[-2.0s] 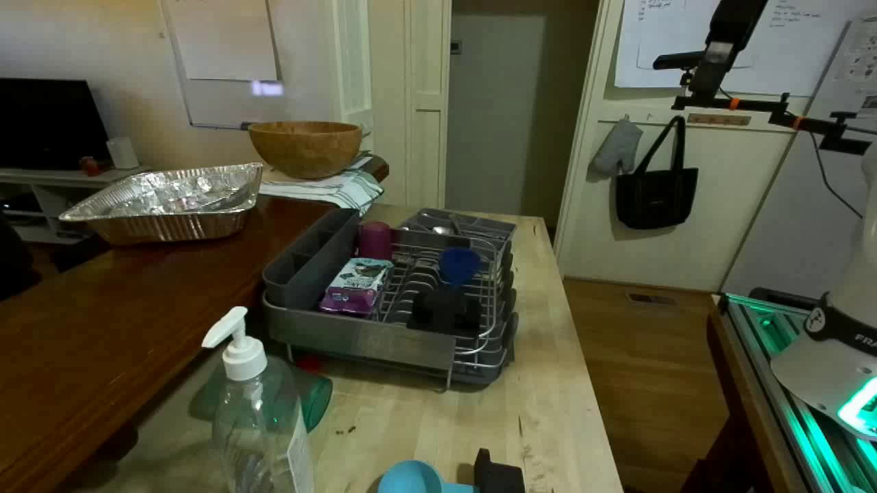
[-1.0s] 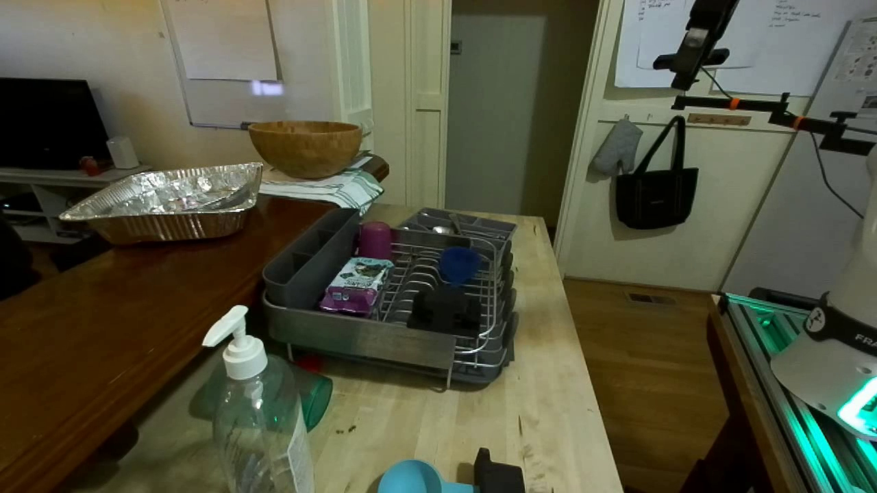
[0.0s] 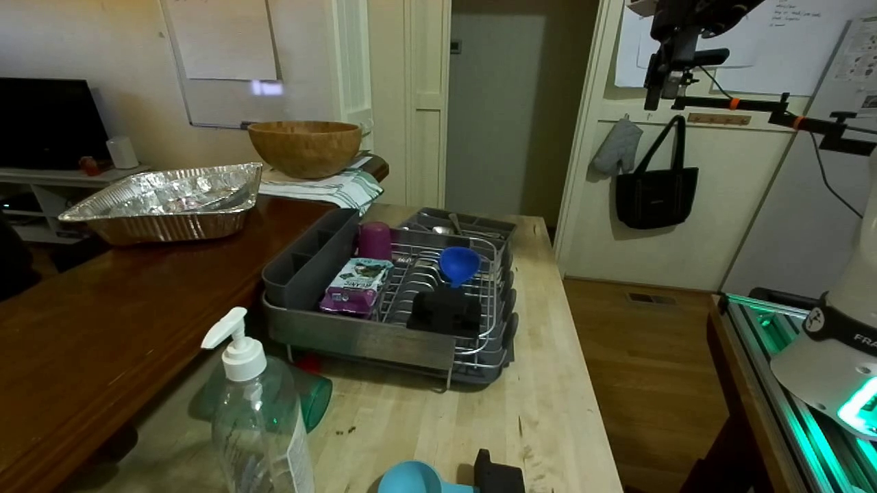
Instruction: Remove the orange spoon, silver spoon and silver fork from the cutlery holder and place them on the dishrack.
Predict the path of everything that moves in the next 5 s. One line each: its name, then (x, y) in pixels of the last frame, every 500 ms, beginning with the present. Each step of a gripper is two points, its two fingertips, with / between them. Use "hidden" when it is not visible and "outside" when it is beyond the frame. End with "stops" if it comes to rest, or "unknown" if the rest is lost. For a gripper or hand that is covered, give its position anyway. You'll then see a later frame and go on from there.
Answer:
gripper: (651, 110)/(668, 101) (642, 110)/(657, 103) (592, 125)/(599, 122) (541, 165)/(540, 166) (526, 199)/(520, 202) (519, 197)/(515, 200) (493, 204)/(491, 209) (472, 220)/(475, 225) (473, 231)/(478, 235) (467, 227)/(473, 232) (460, 228)/(459, 230)

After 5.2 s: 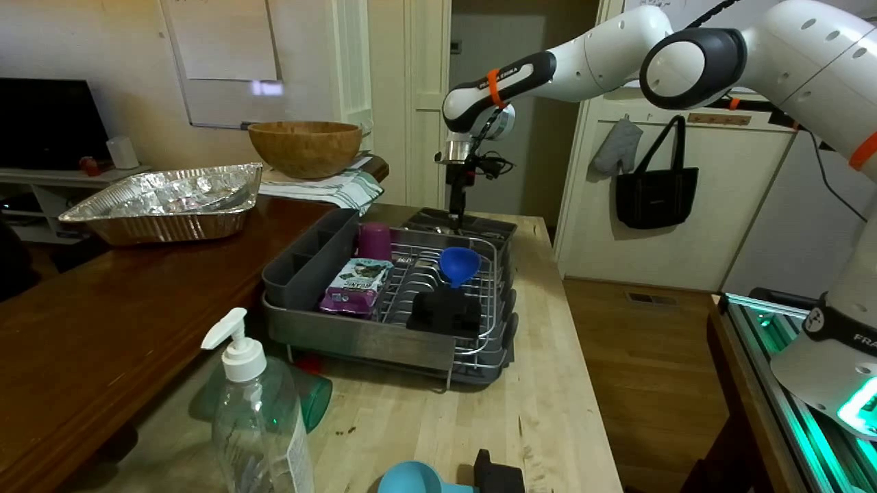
orange spoon: hidden hidden hidden hidden hidden (445, 207) (427, 197) (410, 186) (389, 171) (345, 162) (313, 165)
gripper: (458, 229)/(456, 231) (457, 236)/(452, 237) (451, 242)/(448, 242) (451, 240)/(449, 240) (449, 221)/(446, 221) (420, 191)/(417, 191) (383, 168)/(382, 170) (378, 163)/(378, 166) (368, 153)/(368, 157) (319, 139)/(323, 144) (286, 141)/(293, 148)

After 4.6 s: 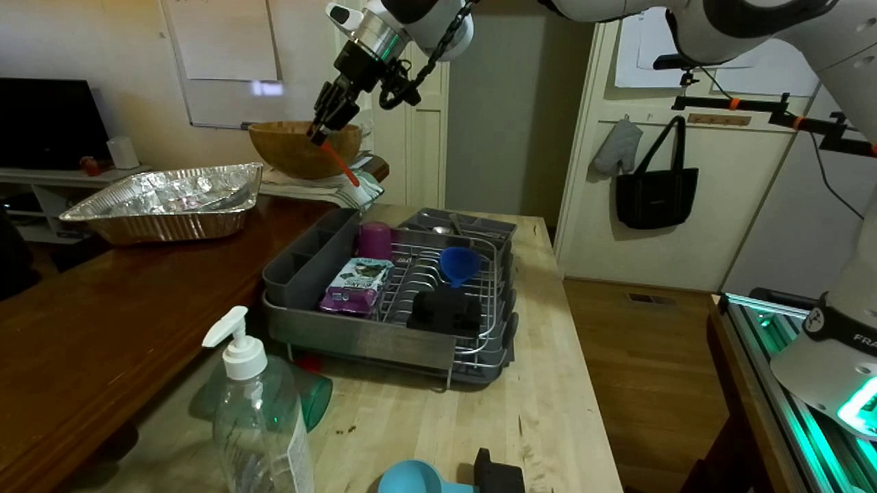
orange spoon: (336, 160) (310, 166) (308, 178) (320, 200) (330, 240) stops
gripper: (310, 138)/(315, 144) (283, 142)/(290, 149) (284, 154)/(290, 160) (295, 175)/(302, 180) (298, 177)/(311, 187) (314, 131)/(327, 146) (359, 117)/(361, 129) (384, 131)/(383, 142) (407, 144)/(398, 152) (456, 180)/(443, 190) (458, 177)/(442, 186)

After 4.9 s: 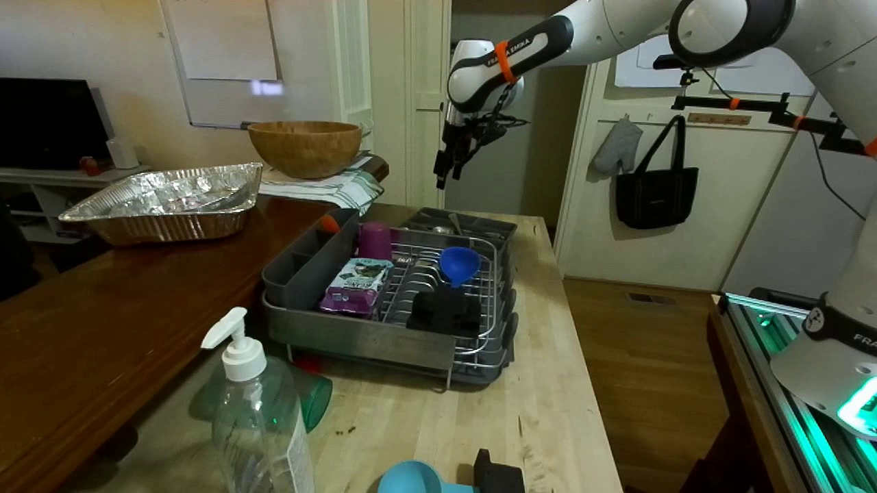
silver spoon: (458, 230) (458, 230) (458, 230) (458, 230) (458, 230) (458, 230) (459, 227) (440, 207) (423, 185) (410, 173) (403, 169)
gripper: (455, 179)/(441, 188) (466, 187)/(443, 195) (475, 207)/(448, 215) (476, 209)/(447, 215) (478, 222)/(450, 224) (473, 231)/(456, 231) (465, 229)/(461, 229) (440, 204)/(437, 204) (421, 181)/(418, 181) (404, 170)/(402, 171) (404, 171)/(403, 172)

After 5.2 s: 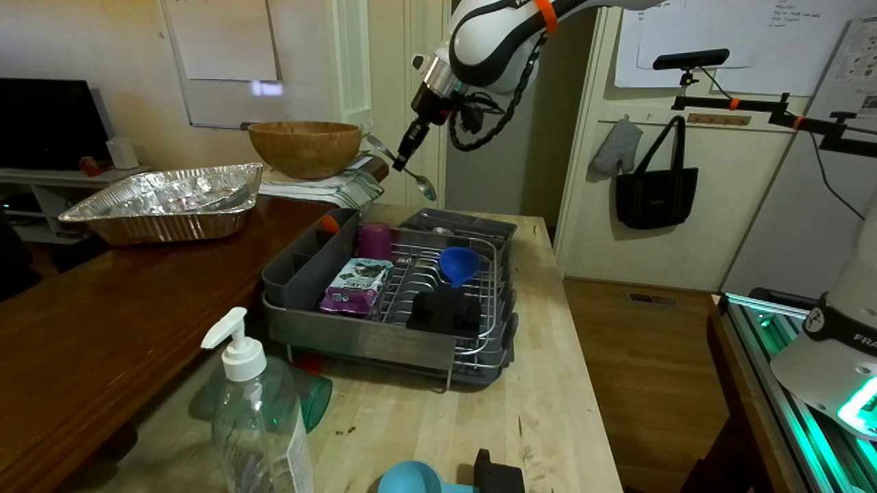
silver spoon: (400, 167) (344, 153) (318, 144) (311, 161) (312, 178) (321, 196) (325, 233) (326, 244) stops
gripper: (399, 168)/(398, 170) (341, 157)/(341, 159) (307, 149)/(308, 152) (306, 164)/(307, 167) (308, 181)/(309, 183) (319, 198)/(319, 200) (321, 179)/(323, 190) (357, 127)/(353, 146) (431, 160)/(425, 180) (449, 175)/(443, 195) (435, 190)/(431, 209)

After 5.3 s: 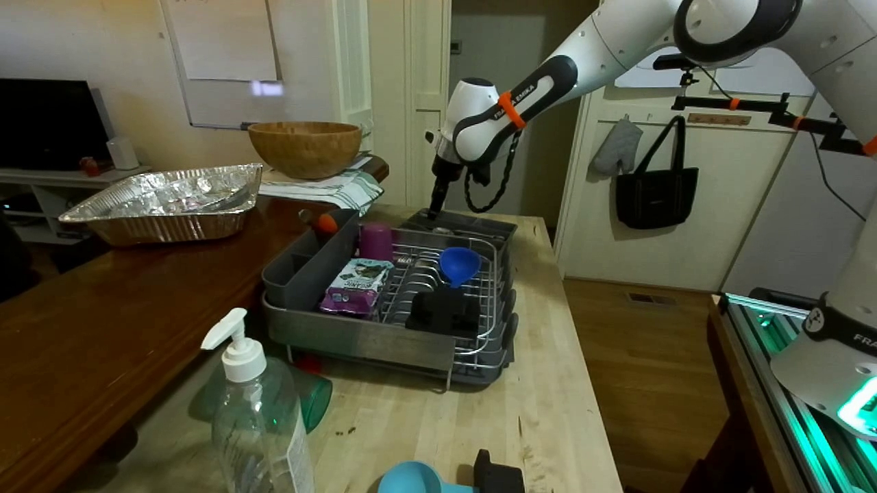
silver fork: (418, 227) (418, 227) (418, 227) (419, 227) (414, 218) (395, 184) (400, 171) (375, 152) (345, 133) (353, 145) (347, 162)
gripper: (434, 200)/(431, 218) (410, 213)/(411, 231) (413, 223)/(417, 238) (415, 235)/(418, 242) (417, 231)/(418, 233) (396, 187)/(397, 188) (404, 172)/(405, 174) (379, 160)/(381, 162) (344, 135)/(345, 138) (357, 160)/(358, 162) (343, 167)/(345, 168)

